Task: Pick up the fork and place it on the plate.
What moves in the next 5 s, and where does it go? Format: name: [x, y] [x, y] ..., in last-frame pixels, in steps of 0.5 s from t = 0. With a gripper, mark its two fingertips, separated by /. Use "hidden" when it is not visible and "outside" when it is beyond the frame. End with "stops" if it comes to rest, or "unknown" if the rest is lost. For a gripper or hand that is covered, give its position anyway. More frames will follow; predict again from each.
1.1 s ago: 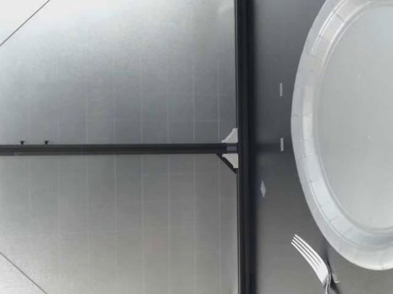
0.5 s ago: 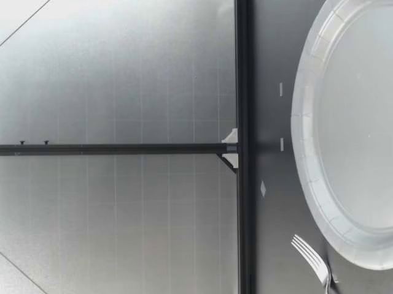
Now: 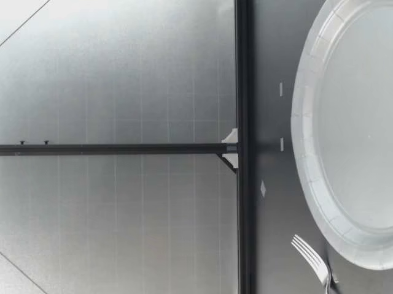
white plastic fork: [316, 265] [316, 265] [316, 265] [316, 265] [321, 261] [113, 217] [26, 184] [34, 149] [36, 145] [41, 131] [95, 74]
left gripper: outside outside outside outside outside [129, 230]/[135, 225] outside outside outside [0, 162]/[5, 159] [3, 210]/[15, 204]
right gripper: outside outside outside outside outside outside [60, 105]/[73, 109] [51, 148]/[68, 147] [66, 157]/[77, 153] [84, 147]/[90, 143] [111, 82]/[115, 80]

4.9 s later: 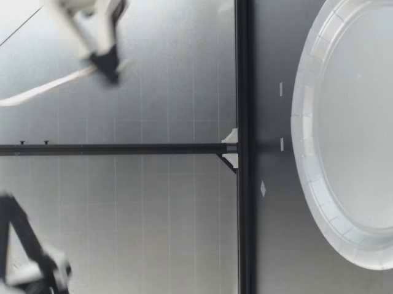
white plastic fork: [52, 85] [266, 28] [294, 24] [322, 21] [347, 18] [361, 13] stops
left gripper: [0, 199]/[7, 195] [14, 255]/[45, 239] [21, 259]/[50, 242] [28, 264]/[55, 246] [35, 268]/[59, 249] [37, 272]/[61, 252] [0, 293]/[22, 274] [41, 288]/[61, 266] outside outside [22, 293]/[42, 285]
right gripper: [111, 82]/[115, 80] outside outside outside outside outside [72, 6]/[98, 18] [48, 18]/[53, 20] [34, 26]/[38, 26] [29, 16]/[38, 29] [23, 7]/[39, 32]

